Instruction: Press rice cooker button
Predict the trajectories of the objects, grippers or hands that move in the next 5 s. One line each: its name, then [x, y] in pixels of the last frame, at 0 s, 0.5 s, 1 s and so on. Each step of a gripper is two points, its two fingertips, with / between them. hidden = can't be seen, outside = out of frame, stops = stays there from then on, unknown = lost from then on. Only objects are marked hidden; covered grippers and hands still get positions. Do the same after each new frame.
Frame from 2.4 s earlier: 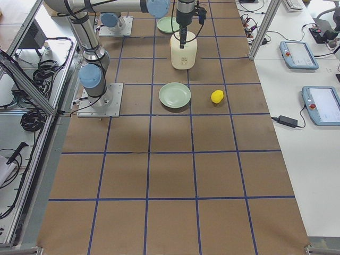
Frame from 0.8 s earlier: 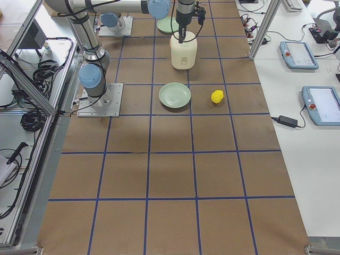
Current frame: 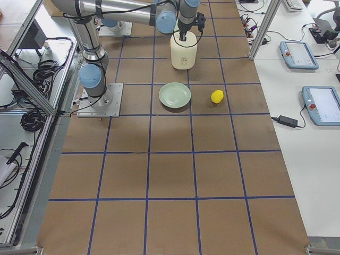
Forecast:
cream rice cooker lid: [184, 41] [184, 41] [184, 41] [184, 41] [184, 41] [184, 41] [184, 41] [184, 41] [184, 41] [184, 38] [185, 31]
black robot gripper: [182, 41]/[182, 40] [183, 44]/[183, 42] [185, 45]/[185, 44] [187, 47]/[187, 45] [188, 47]/[188, 46] [188, 48]/[188, 46] [188, 48]/[188, 47] [188, 48]/[188, 47] [188, 47]/[188, 46] [188, 46]/[188, 45] [188, 41]/[188, 40]

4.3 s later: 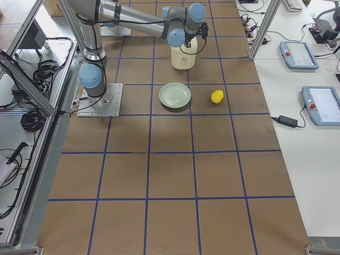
cream rice cooker lid: [184, 41] [184, 34] [185, 27] [184, 22] stops
black robot gripper: [189, 47]/[189, 46] [188, 43]/[188, 41] [187, 38]/[187, 37] [185, 36]/[185, 34] [186, 36]/[186, 35] [188, 38]/[188, 37] [190, 41]/[190, 40] [190, 43]/[190, 42] [189, 45]/[189, 44] [188, 47]/[188, 46] [188, 49]/[188, 48]

